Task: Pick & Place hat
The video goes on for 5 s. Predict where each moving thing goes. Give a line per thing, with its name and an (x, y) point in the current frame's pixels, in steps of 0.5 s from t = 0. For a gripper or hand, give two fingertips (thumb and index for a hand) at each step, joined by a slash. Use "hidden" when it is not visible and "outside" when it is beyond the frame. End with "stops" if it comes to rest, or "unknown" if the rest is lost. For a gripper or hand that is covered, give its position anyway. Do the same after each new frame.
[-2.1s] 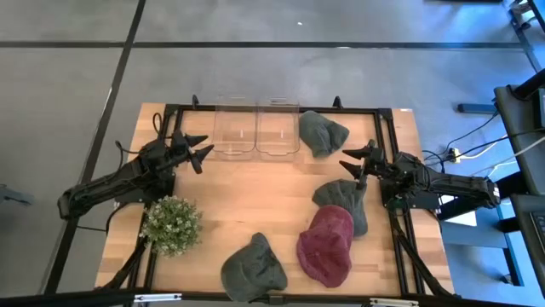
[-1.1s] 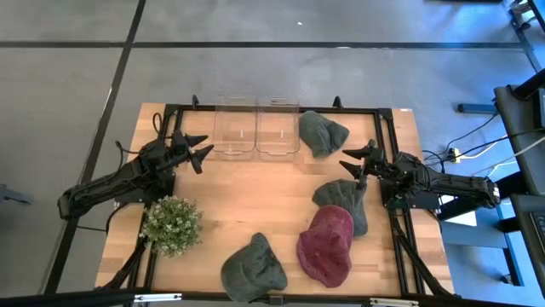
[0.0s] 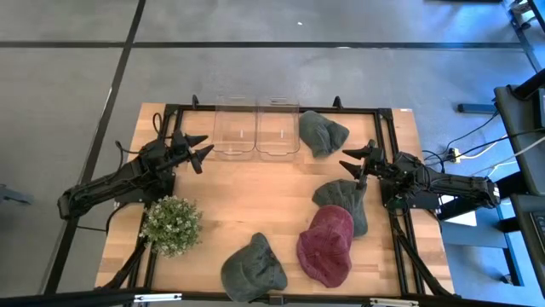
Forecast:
robot's left gripper: (209, 137)/(214, 146) (209, 137)/(214, 146) (208, 136)/(214, 145) (206, 132)/(211, 137) (207, 125)/(211, 132) (225, 123)/(230, 131) (230, 111)/(236, 118) stops
robot's right gripper: (339, 161)/(342, 151) (339, 160)/(342, 151) (344, 147)/(347, 144) (351, 137)/(356, 135) (360, 130)/(366, 130) (364, 126)/(368, 127) (360, 122)/(363, 123) (338, 127)/(346, 128) (330, 146)/(339, 146) (326, 152)/(339, 153) (328, 150)/(339, 151)

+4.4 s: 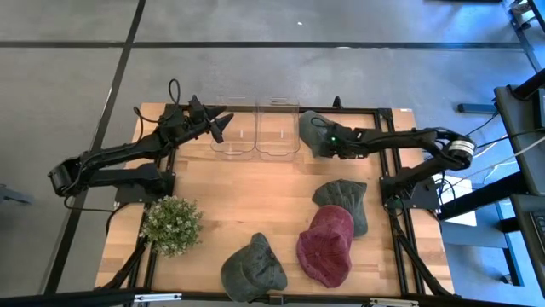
dark grey cap: (322, 134) (322, 134) (321, 133) (321, 133) (312, 126) (302, 118) (293, 111) (283, 110) (276, 112) stops
black handheld object: hidden hidden hidden hidden hidden hidden (319, 302) (332, 303) (329, 302) (310, 296) (304, 285)
human hand: outside outside outside outside outside outside outside outside outside (311, 304)/(304, 291) (308, 285)/(302, 270)
robot's right gripper: (327, 152)/(340, 154) (327, 150)/(338, 151) (334, 152)/(338, 152) (334, 145)/(336, 144) (338, 108)/(340, 106) (317, 89)/(318, 85) (289, 103)/(290, 99) (286, 104)/(285, 101) (276, 105)/(274, 103) (281, 94)/(279, 92) (283, 92)/(280, 90)

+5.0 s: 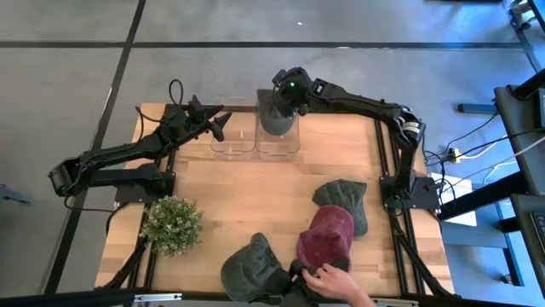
dark grey cap: (343, 206) (343, 206) (343, 206) (343, 206) (343, 206) (343, 206) (343, 206) (341, 206) (339, 201) (337, 197) (335, 194)
human hand: (308, 285)/(302, 270) (306, 282)/(299, 269) (312, 293)/(306, 281) outside outside outside outside outside outside outside outside
robot's right gripper: (283, 92)/(280, 90) (280, 88)/(278, 84) (280, 84)/(275, 76) (279, 113)/(281, 102) (308, 148)/(311, 139) (325, 161)/(327, 151) (344, 183)/(343, 173) (337, 186)/(336, 177) (339, 187)/(339, 182) (337, 182)/(337, 180) (334, 162)/(334, 162)

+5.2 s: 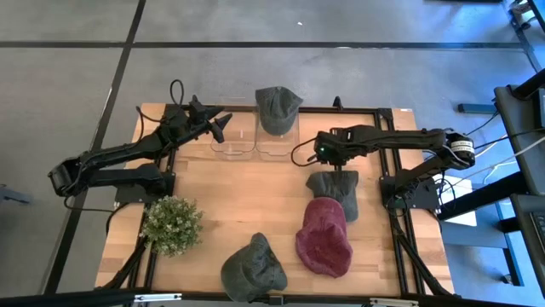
dark grey cap: (335, 194) (335, 194) (335, 194) (335, 194) (334, 190) (332, 180) (319, 152) (304, 119) (282, 112) (276, 115) (278, 116)
maroon cap: (324, 239) (324, 239) (324, 239) (324, 239) (325, 236) (327, 228) (327, 224) (328, 220) stops
robot's right gripper: (332, 159)/(332, 158) (332, 172)/(332, 164) (335, 180)/(334, 169) (337, 183)/(337, 179) (335, 177)/(335, 174) (335, 161)/(335, 159) (336, 128)/(337, 125) (326, 91)/(328, 87) (294, 96)/(295, 92) (286, 104)/(287, 100) (286, 108)/(287, 102)

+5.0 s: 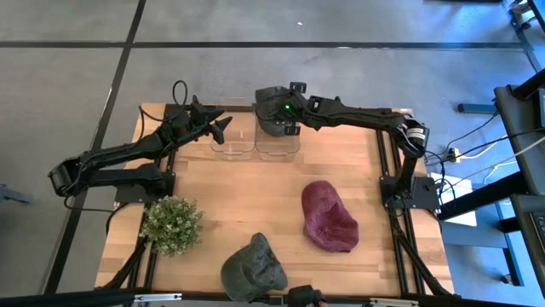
maroon cap: (328, 218) (328, 218) (328, 218) (328, 218) (328, 218) (328, 220) (328, 222) (329, 224) (326, 226) (322, 225) (314, 199)
robot's right gripper: (286, 108)/(287, 102) (287, 101)/(289, 91) (285, 93)/(289, 81) (312, 127)/(316, 116) (318, 178)/(320, 169) (314, 179)/(315, 173) (315, 183)/(315, 179) (316, 190)/(316, 186) (319, 197)/(318, 193) (320, 197)/(320, 197) (319, 176)/(319, 176)

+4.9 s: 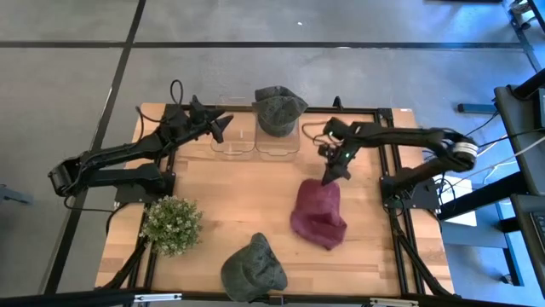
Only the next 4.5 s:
maroon cap: (318, 214) (295, 141) (281, 103) (269, 109) (258, 115) (254, 118) (252, 120) (250, 118) (255, 111) (259, 104)
robot's left gripper: (227, 109)/(233, 115) (232, 107)/(235, 117) (243, 124)/(244, 134) (246, 118)/(250, 125) (246, 117)/(250, 122) (247, 118)/(251, 124) (249, 121)/(253, 126) (252, 124)/(252, 124) (252, 123)/(252, 124) (254, 131)/(255, 136)
robot's right gripper: (321, 185)/(321, 185) (323, 126)/(322, 125) (304, 95)/(304, 94) (289, 102)/(289, 102) (278, 108)/(278, 108) (272, 115)/(272, 114) (270, 117)/(270, 117) (270, 113)/(270, 112) (270, 111)/(270, 111) (280, 102)/(280, 101)

